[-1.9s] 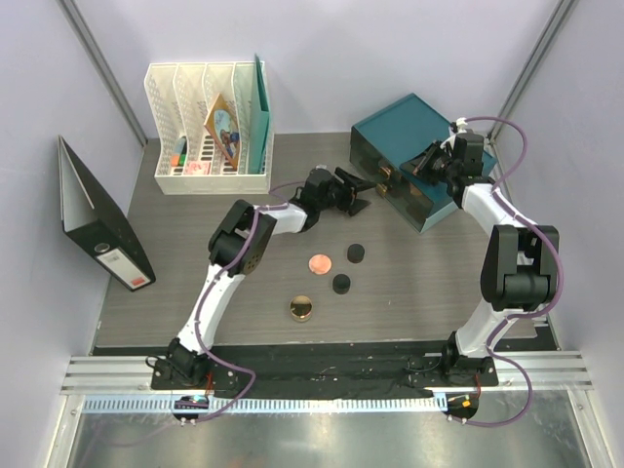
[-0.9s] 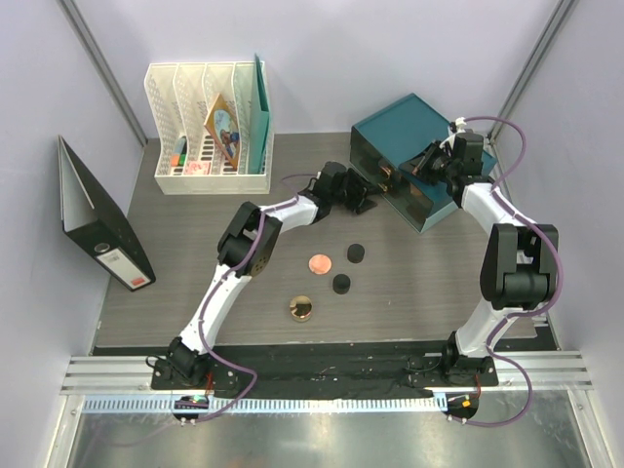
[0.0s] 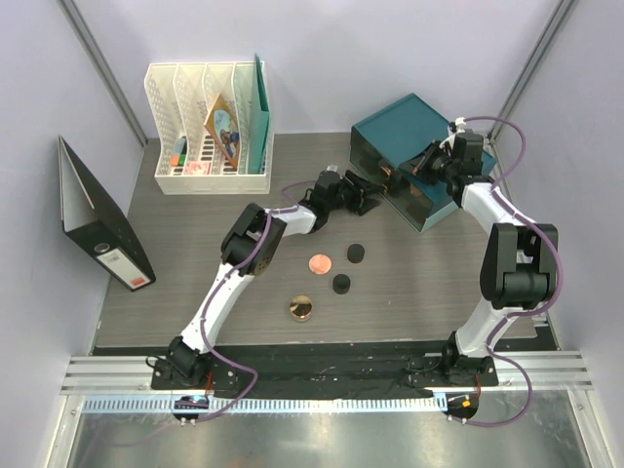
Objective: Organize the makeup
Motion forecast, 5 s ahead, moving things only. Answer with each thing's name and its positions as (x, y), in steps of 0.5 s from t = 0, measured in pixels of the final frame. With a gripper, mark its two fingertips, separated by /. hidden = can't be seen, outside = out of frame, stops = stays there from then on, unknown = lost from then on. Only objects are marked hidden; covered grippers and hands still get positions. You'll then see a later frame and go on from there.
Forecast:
robot's left gripper: (380, 201)/(384, 189) (379, 199)/(384, 189) (375, 196)/(381, 188) (357, 203)/(365, 197) (360, 199)/(368, 192) (370, 189)/(376, 184) (374, 196)/(379, 191) (371, 200)/(378, 195) (373, 202)/(378, 198) (377, 202)/(381, 198) (379, 189)/(383, 185)

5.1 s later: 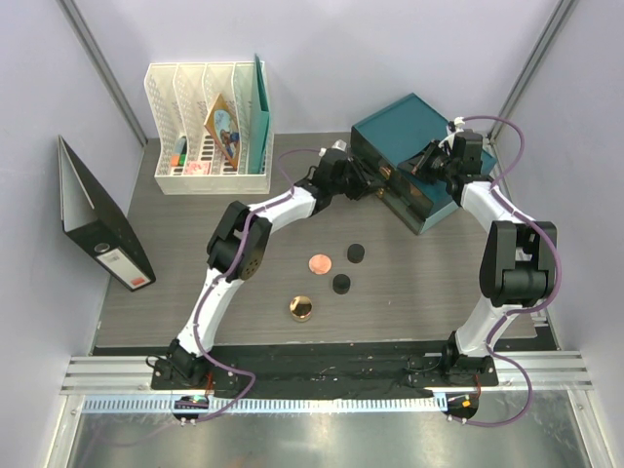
transparent drawer with gold handle: (408, 178) (408, 178) (408, 178) (408, 178) (408, 178) (408, 178) (407, 179) (400, 184) (382, 196) (377, 199) (376, 200)
robot's left gripper: (378, 188)/(383, 184) (370, 191)/(376, 186) (374, 184)/(379, 179) (374, 189)/(379, 186) (373, 195)/(379, 191) (374, 195)/(382, 189) (374, 196)/(381, 192) (365, 201)/(371, 196) (345, 214)/(352, 209) (333, 211)/(348, 205) (305, 246)/(324, 248)

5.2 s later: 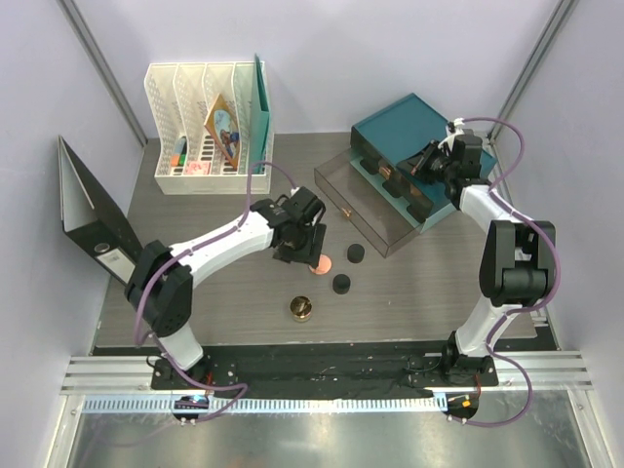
gold-lidded cosmetic jar: (301, 308) (301, 308) (304, 304) (313, 293) (359, 235) (380, 220) (390, 214) (397, 221) (410, 219) stops
robot's left gripper: (294, 262)/(316, 265) (294, 291)/(320, 302) (294, 310)/(314, 317) (303, 295)/(321, 302) (365, 229)/(384, 235) (372, 214)/(390, 216) (387, 222)/(404, 222) (389, 220)/(408, 221) (390, 203)/(414, 205) (335, 224)/(363, 237) (337, 270)/(362, 288)

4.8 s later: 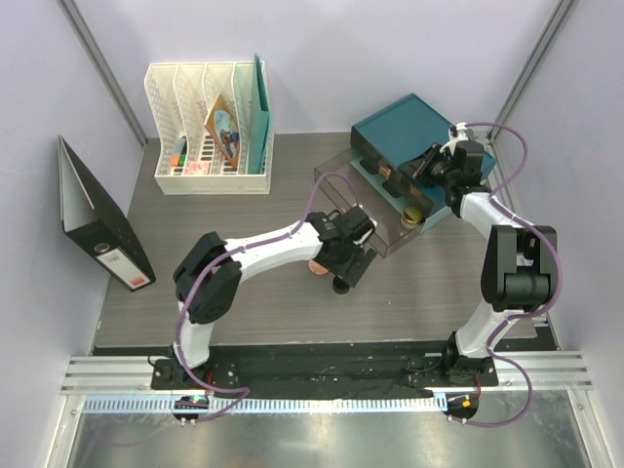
small black round jar: (341, 284) (341, 284) (341, 284) hidden (384, 207) (386, 218) (381, 223) (376, 223) stops
round pink makeup puff: (320, 264) (320, 264) (320, 264) (320, 264) (320, 264) (320, 264) (320, 264) (320, 264) (320, 264) (324, 260) (350, 212)
robot's left gripper: (327, 265)/(352, 283) (337, 277)/(357, 293) (337, 281)/(347, 289) (363, 236)/(375, 243) (379, 198)/(391, 200) (382, 216)/(394, 217) (381, 215)/(401, 216) (334, 216)/(356, 220) (307, 265)/(329, 269) (325, 263)/(325, 263) (350, 207)/(350, 207)

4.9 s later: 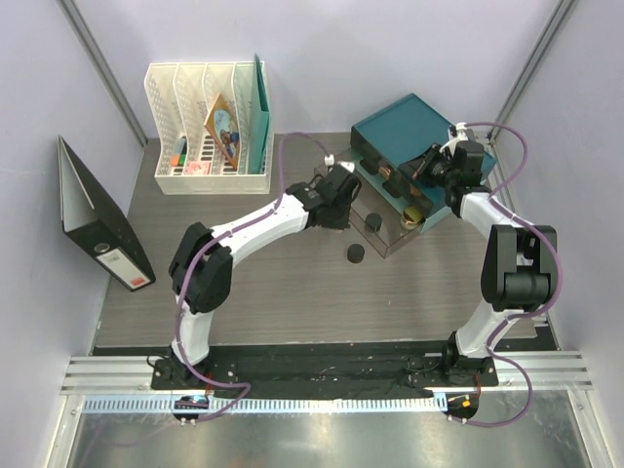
round pink makeup puff: (339, 223) (372, 188) (363, 210) (363, 210) hidden hidden hidden (363, 210) stops
small black round jar: (356, 254) (356, 254) (356, 254) (356, 254) (356, 254) (356, 254) hidden hidden hidden hidden (369, 203)
robot's left gripper: (342, 224)/(342, 224) (355, 196)/(380, 197) (331, 211)/(360, 214) (336, 247)/(363, 257) (342, 254)/(368, 265) (357, 257)/(365, 260) (344, 251)/(356, 256) (372, 193)/(385, 196) (358, 197)/(370, 197) (356, 196)/(371, 196) (334, 216)/(334, 216)

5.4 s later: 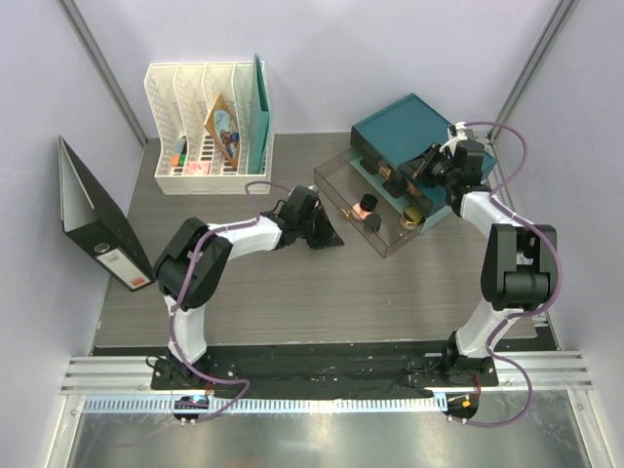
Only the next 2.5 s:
transparent drawer with gold handle: (376, 200) (391, 190) (404, 181) (410, 176) stops
small black round jar: (372, 222) (387, 212) (400, 203) (406, 199) hidden hidden
round pink makeup puff: (363, 210) (377, 199) (386, 193) hidden hidden hidden
small black round jar: (369, 203) (383, 193) (392, 186) hidden hidden hidden
robot's left gripper: (342, 242)/(342, 242) (368, 211)/(368, 211) (394, 207)/(394, 207) (392, 216)/(392, 215) (343, 221)/(370, 221) (296, 273)/(327, 277)
robot's right gripper: (398, 175)/(399, 175) (398, 175)/(399, 175) (398, 175)/(399, 175) (400, 173)/(400, 173) (406, 188)/(411, 190) (363, 216)/(381, 218)

